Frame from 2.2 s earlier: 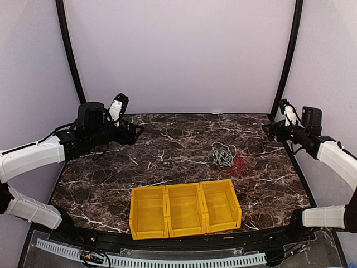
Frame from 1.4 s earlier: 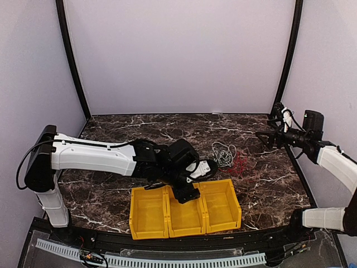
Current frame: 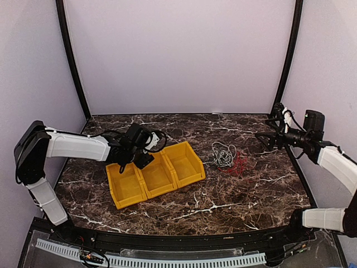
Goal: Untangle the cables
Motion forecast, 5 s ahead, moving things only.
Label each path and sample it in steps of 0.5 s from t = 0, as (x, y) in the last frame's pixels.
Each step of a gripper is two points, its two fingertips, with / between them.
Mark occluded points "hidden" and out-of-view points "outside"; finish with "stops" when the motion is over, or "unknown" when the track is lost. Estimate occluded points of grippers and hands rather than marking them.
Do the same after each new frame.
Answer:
yellow three-compartment bin: (156, 174) (153, 166) stops
white cable: (224, 154) (224, 154) (224, 154) (224, 154) (224, 154) (224, 154) (224, 154) (226, 158) (230, 167) (230, 172) (230, 174)
white cable: (224, 157) (224, 157) (224, 157) (224, 157) (224, 157) (224, 157) (224, 157) (225, 162) (228, 172) (228, 176) (228, 178)
white cable: (224, 159) (224, 159) (224, 159) (224, 159) (224, 159) (224, 159) (224, 159) (225, 163) (228, 173) (228, 177) (228, 179)
red cable: (237, 165) (237, 165) (237, 165) (237, 165) (237, 165) (237, 165) (238, 165) (239, 168) (243, 176) stops
dark green cable: (221, 159) (221, 159) (221, 159) (221, 159) (221, 159) (221, 159) (222, 159) (223, 163) (224, 173) (223, 177) (221, 180)
robot's left gripper: (137, 144)/(148, 157) (143, 127)/(155, 141) (159, 98)/(182, 108) (152, 110)/(175, 118) (170, 116)/(185, 124) (171, 118)/(185, 126) (174, 124)/(188, 132) (188, 134)/(199, 144) (217, 154)/(223, 160) (226, 157)/(232, 164) (235, 157)/(237, 160)
robot's right gripper: (256, 135)/(266, 122) (256, 135)/(266, 123) (239, 131)/(249, 116) (227, 129)/(232, 121) (228, 140)/(233, 134) (229, 146)/(232, 143) (231, 146)/(232, 145) (237, 141)/(237, 141) (242, 150)/(242, 149) (240, 155)/(240, 155) (239, 155)/(239, 155)

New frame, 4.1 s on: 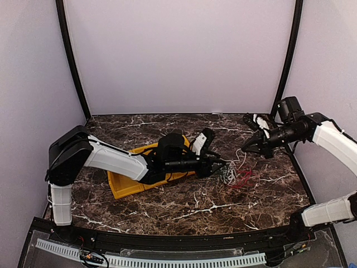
white cable: (231, 169) (230, 172) (229, 174) (225, 170) (219, 167) (199, 145) (166, 108) (121, 109) (111, 128) (101, 128) (124, 128)
dark green cable: (224, 175) (222, 178) (220, 180) (218, 180) stops
robot's left gripper: (220, 157)/(225, 164) (228, 156)/(234, 163) (235, 158)/(236, 159) (223, 160)/(223, 160) (209, 159)/(209, 159) (187, 132)/(187, 132) (121, 61)/(121, 61) (104, 66)/(104, 66) (92, 77)/(92, 77) (117, 81)/(118, 81) (114, 86)/(114, 86)
robot's right gripper: (242, 149)/(242, 149) (240, 155)/(240, 155) (239, 155)/(239, 154) (233, 167)/(237, 151) (217, 176)/(219, 168) (218, 173)/(219, 169) (223, 170)/(224, 168) (225, 173)/(227, 168) (227, 156)/(232, 140) (231, 167)/(236, 147) (229, 168)/(235, 148)

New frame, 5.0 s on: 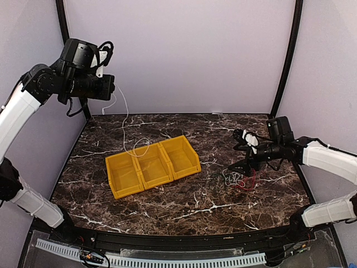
white cable: (126, 128) (115, 125) (104, 122) (100, 123) (106, 132) (112, 141) (118, 154) (123, 169) (125, 177) stops
robot's left gripper: (113, 88)/(114, 88) (104, 98)/(104, 98) (91, 75)/(91, 75) (90, 86)/(90, 86) (97, 96)/(97, 96) (97, 78)/(97, 78) (107, 120)/(108, 120) (117, 144)/(117, 144) (124, 163)/(125, 164) (127, 166)/(130, 166) (107, 148)/(130, 148)
robot's right gripper: (229, 168)/(235, 149) (229, 168)/(234, 149) (229, 169)/(234, 150) (229, 170)/(234, 152) (229, 171)/(234, 153) (229, 172)/(233, 154) (229, 173)/(233, 155) (228, 173)/(233, 155) (228, 175)/(233, 157) (228, 176)/(233, 158) (228, 164)/(233, 145)

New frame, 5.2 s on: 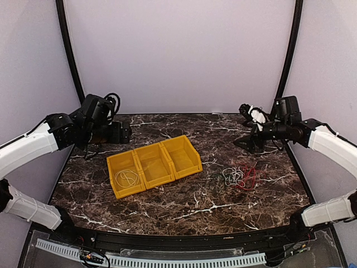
robot's left gripper: (108, 132)/(132, 132) (142, 98)/(160, 99) (202, 149)/(210, 154) (203, 158)/(211, 161) (195, 160)/(205, 163) (205, 163)/(212, 164) (221, 176)/(227, 176) (229, 177)/(235, 176) (233, 175)/(238, 174) (236, 171)/(237, 171) (232, 167)/(232, 167)
robot's right gripper: (234, 143)/(243, 125) (240, 149)/(246, 137) (243, 166)/(245, 159) (240, 177)/(243, 164) (231, 171)/(234, 157) (228, 159)/(233, 146) (241, 150)/(248, 140) (241, 151)/(249, 140) (240, 151)/(247, 140) (240, 152)/(247, 141) (238, 161)/(241, 147)

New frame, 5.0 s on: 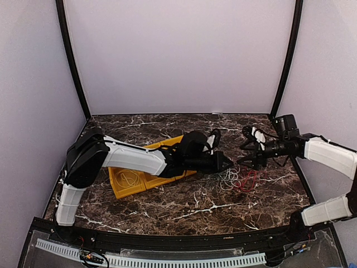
white cable: (230, 179) (229, 177) (224, 170) (220, 152) (212, 138) (200, 143) (162, 123) (140, 145) (131, 153) (125, 162) (125, 173)
white cable: (230, 180) (229, 181) (222, 181) (217, 181) (208, 181) (195, 182) (194, 182) (195, 180) (206, 172) (215, 166) (215, 166)
dark green cable: (216, 178) (218, 180) (215, 182) (213, 186) (211, 186) (210, 187) (210, 187) (211, 185) (220, 176) (226, 170) (226, 170)
robot's left gripper: (232, 165)/(232, 165) (231, 160)/(231, 160) (227, 155)/(227, 155) (226, 120)/(226, 120) (210, 127)/(210, 127) (205, 130)/(205, 130) (158, 114)/(158, 114) (143, 133)/(143, 133) (135, 142)/(135, 142) (127, 148)/(127, 148) (127, 160)/(127, 160)
robot's right gripper: (237, 162)/(240, 148) (225, 176)/(226, 160) (221, 167)/(221, 165) (229, 160)/(230, 159) (225, 165)/(226, 148) (210, 176)/(210, 160) (205, 186)/(206, 169) (204, 182)/(204, 179) (225, 164)/(226, 162) (229, 160)/(236, 148) (230, 160)/(236, 148)

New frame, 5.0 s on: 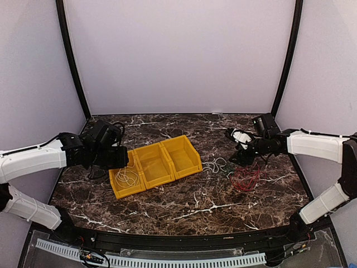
white cable: (215, 166) (215, 166) (215, 166) (215, 166) (215, 166) (215, 166) (218, 170) (217, 174) (221, 173) stops
dark green cable: (226, 170) (226, 170) (226, 170) (226, 170) (226, 170) (226, 170) (226, 175) (224, 180) stops
robot's left gripper: (127, 160)/(127, 160) (128, 167)/(128, 167) (126, 169)/(133, 168) (118, 147)/(127, 146) (156, 153)/(163, 154) (181, 161)/(188, 163) (204, 162)/(211, 166) (215, 159)/(221, 163) (219, 159)/(224, 163) (216, 161)/(220, 165) (220, 154)/(224, 158)
robot's right gripper: (230, 160)/(236, 148) (229, 160)/(236, 148) (229, 160)/(236, 148) (229, 160)/(236, 148) (225, 164)/(230, 153) (221, 159)/(221, 159) (223, 157)/(223, 156) (223, 163)/(223, 163) stops

